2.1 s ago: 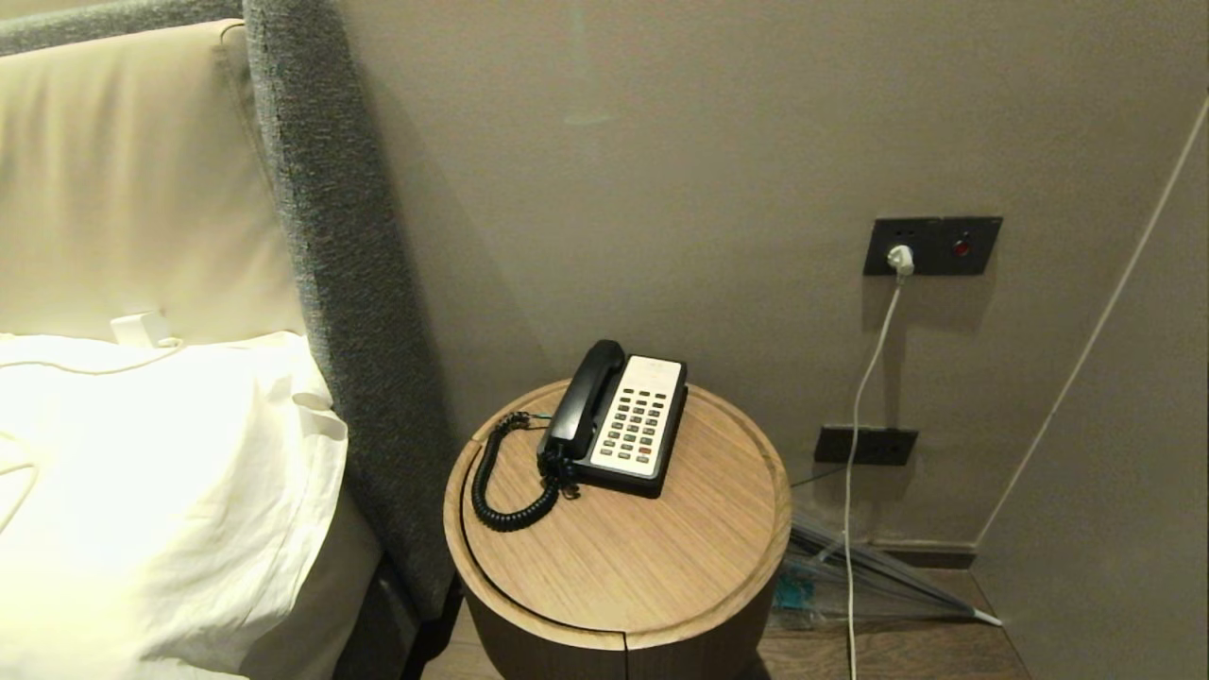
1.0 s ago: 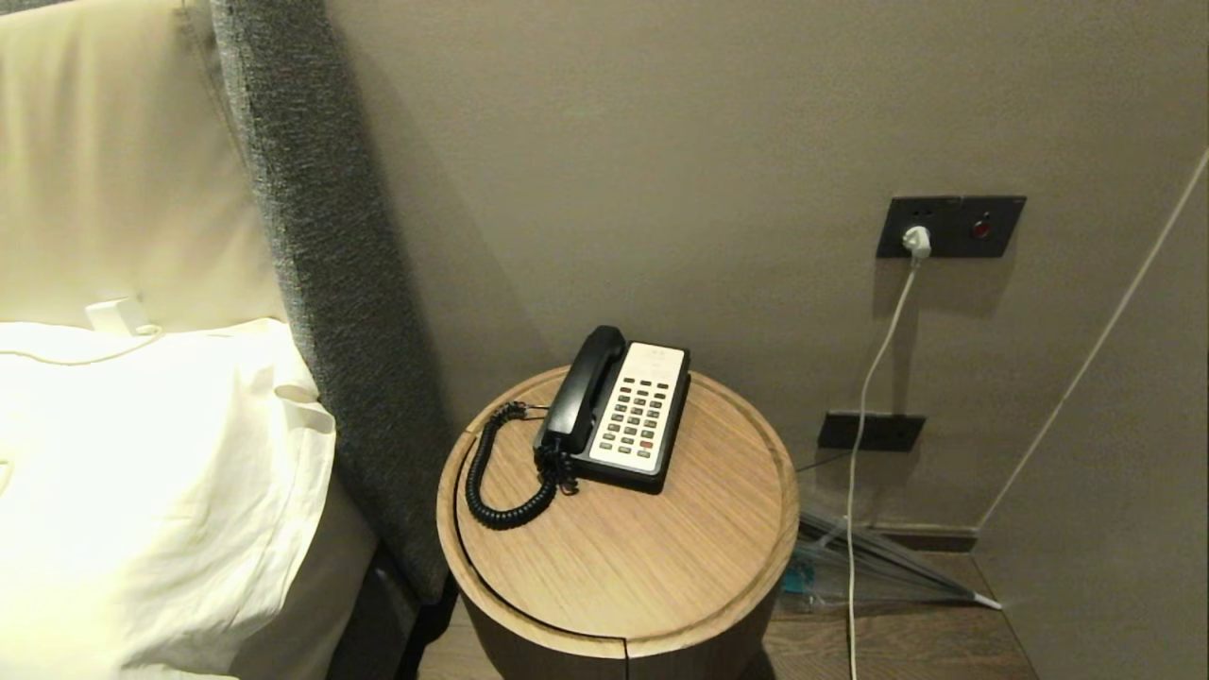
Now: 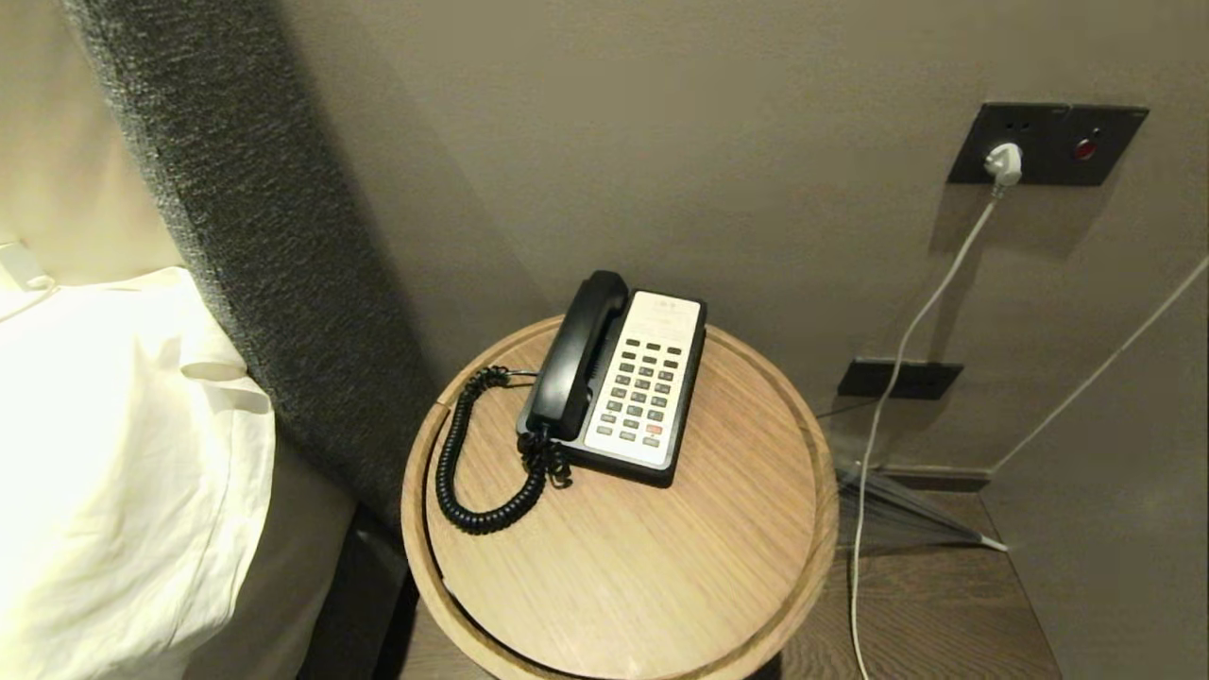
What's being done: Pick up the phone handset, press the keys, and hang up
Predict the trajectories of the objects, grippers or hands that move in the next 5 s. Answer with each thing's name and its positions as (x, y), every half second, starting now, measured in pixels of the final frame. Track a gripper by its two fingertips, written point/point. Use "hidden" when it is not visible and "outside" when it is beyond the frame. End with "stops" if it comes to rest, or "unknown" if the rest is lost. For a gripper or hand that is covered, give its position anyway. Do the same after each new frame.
black phone handset: (576, 355) (572, 341) (568, 332) (567, 331) (567, 331) (567, 331) (567, 331) (567, 331) (567, 331) (565, 330) (556, 326)
robot's left gripper: outside outside outside outside outside (71, 256)/(74, 256) (375, 274)/(427, 279) (470, 312)/(567, 344) (507, 309)/(616, 348) (534, 323)/(595, 345) (533, 323)/(576, 339)

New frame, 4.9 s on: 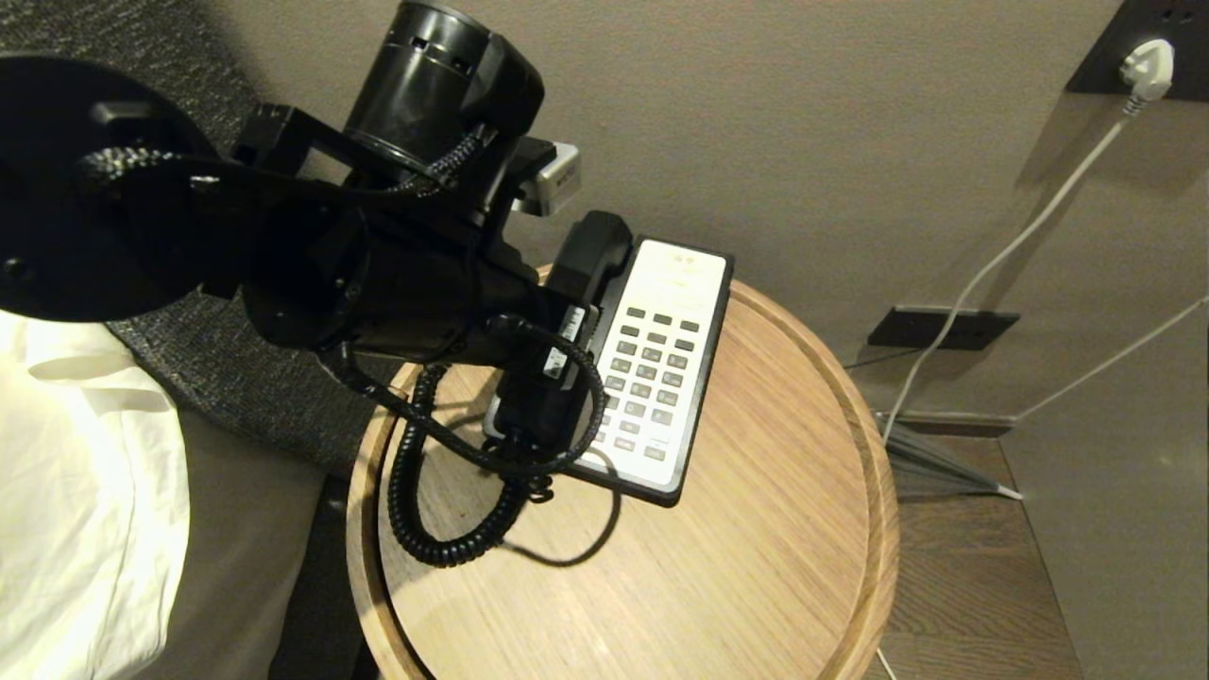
black phone handset: (563, 329) (531, 316) (393, 234) (175, 105) (38, 47) hidden hidden hidden hidden hidden hidden
robot's left gripper: (537, 327)/(580, 343) (501, 291)/(548, 306) (377, 207)/(432, 213) (160, 114)/(185, 45) outside outside outside outside outside outside outside
robot's right gripper: outside outside outside outside outside outside outside outside outside outside (971, 335)/(973, 335)

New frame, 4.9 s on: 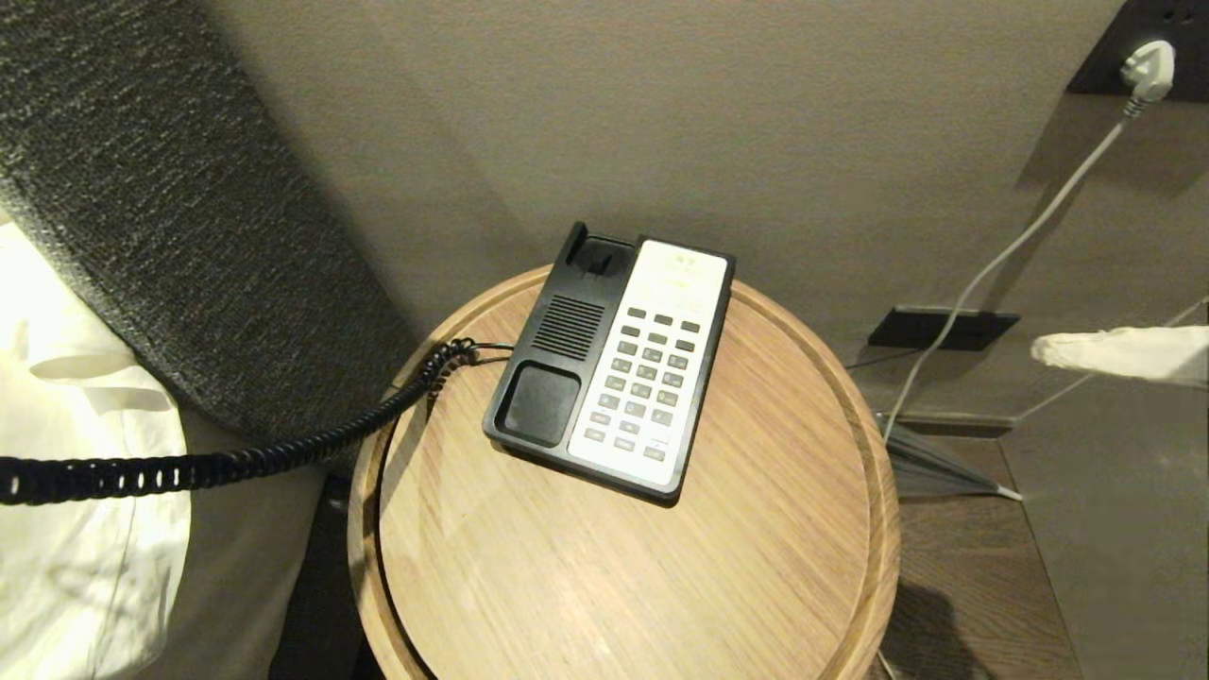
robot's right gripper: (1043, 357)/(1044, 357) (812, 338)/(814, 338) (712, 347)/(714, 347) (683, 360)/(685, 360) (672, 361)/(674, 361) (669, 357)/(671, 357) (673, 351)/(675, 351) (668, 365)/(670, 365) (664, 370)/(666, 370) (670, 372)/(672, 371) (674, 374)/(676, 374)

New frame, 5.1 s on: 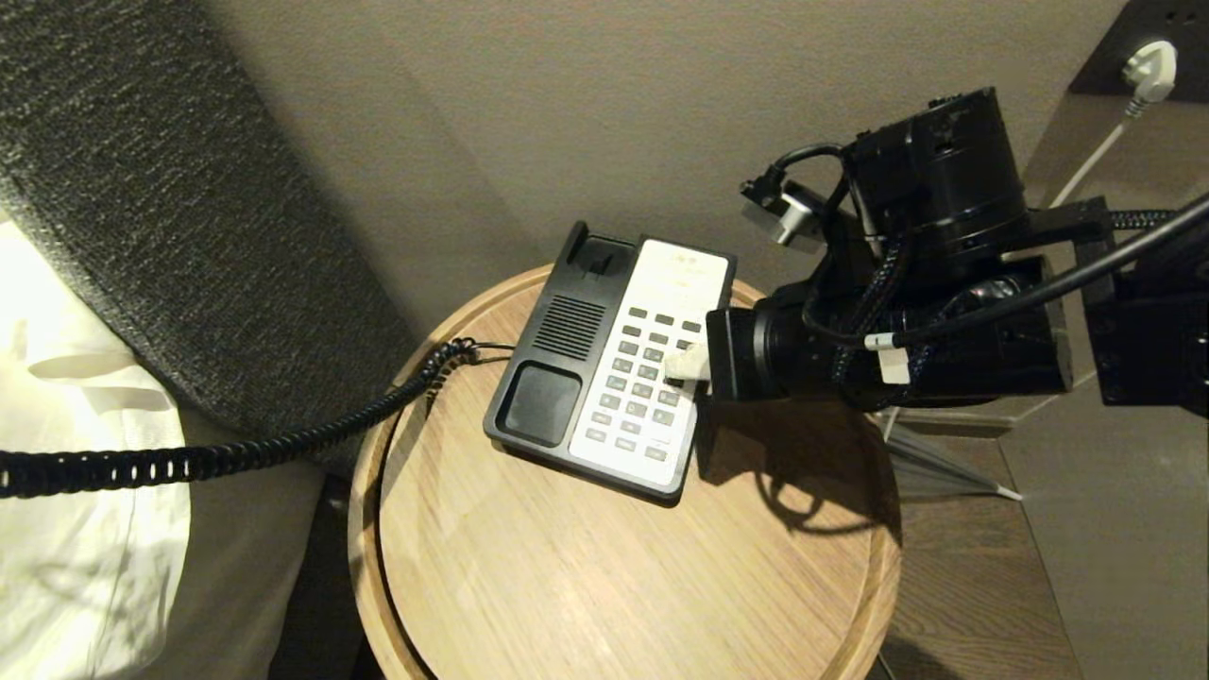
black phone handset: hidden hidden hidden hidden hidden hidden (94, 113) (333, 199) (457, 263) (516, 286) (538, 309)
robot's left gripper: outside outside outside outside outside outside outside (330, 201)/(376, 192) (440, 254)/(490, 256) (491, 266)/(542, 270) (512, 288)/(561, 293)
robot's right gripper: (675, 372)/(677, 372) (678, 426)/(680, 426) (669, 458)/(671, 457) (658, 455)/(660, 454) (652, 456)/(654, 456) (651, 456)/(654, 456) (683, 428)/(685, 427) (807, 372)/(809, 372) (891, 359)/(893, 359) (915, 380)/(917, 380) (924, 376)/(926, 376)

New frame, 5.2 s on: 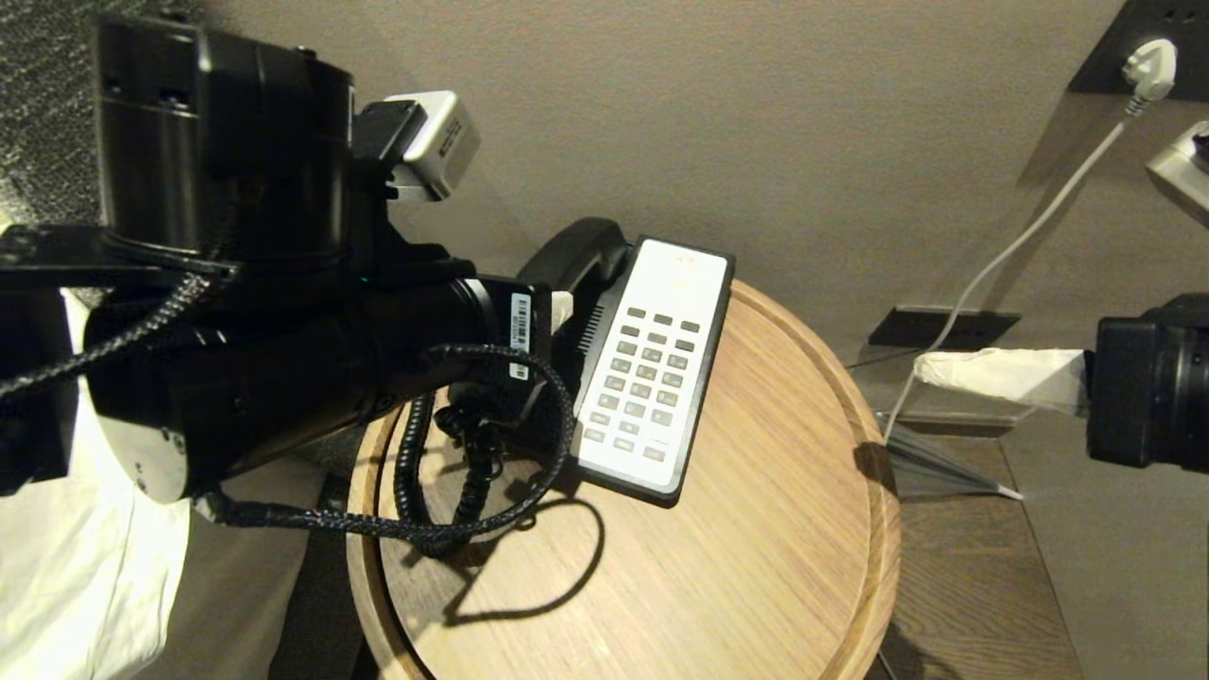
black phone handset: (544, 319) (556, 327) stops
robot's left gripper: (517, 297)/(566, 303) (524, 317)/(572, 325) (536, 329)/(583, 338) (541, 335)/(587, 344) (529, 335)/(588, 347) (496, 303)/(597, 317) (416, 269)/(495, 270) (303, 230)/(308, 229) (175, 182)/(180, 181) (153, 177)/(157, 174) (132, 166)/(136, 164)
robot's right gripper: (925, 374)/(927, 374) (926, 371)/(927, 371) (928, 370)/(930, 370) (940, 366)/(942, 366) (944, 366)/(946, 366) (944, 375)/(946, 375) (927, 395)/(929, 395) (839, 432)/(841, 432) (731, 430)/(733, 430) (687, 454)/(689, 453) (659, 462)/(662, 462)

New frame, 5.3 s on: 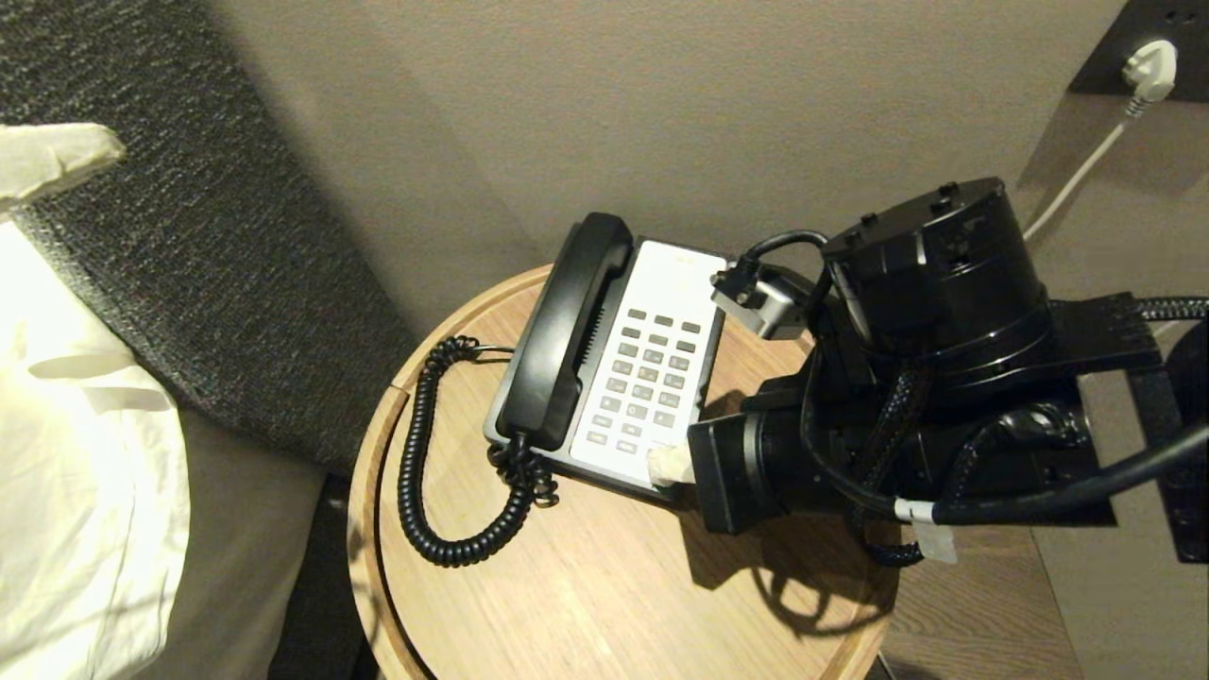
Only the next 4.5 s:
robot's left gripper: (118, 157)/(122, 154) (99, 145)/(103, 142) (87, 142)/(90, 139) (93, 155)/(96, 152) (80, 143)/(84, 139) (68, 140)/(71, 136) (78, 188)/(82, 185) (49, 309)/(53, 307) outside outside
robot's right gripper: (653, 468)/(656, 468) (649, 463)/(651, 462) (653, 460)/(655, 459) (665, 447)/(668, 446) (661, 451)/(663, 450) (655, 460)/(657, 459) (662, 454)/(665, 453) (691, 414)/(693, 414) (718, 380)/(720, 379) (727, 367)/(729, 367)

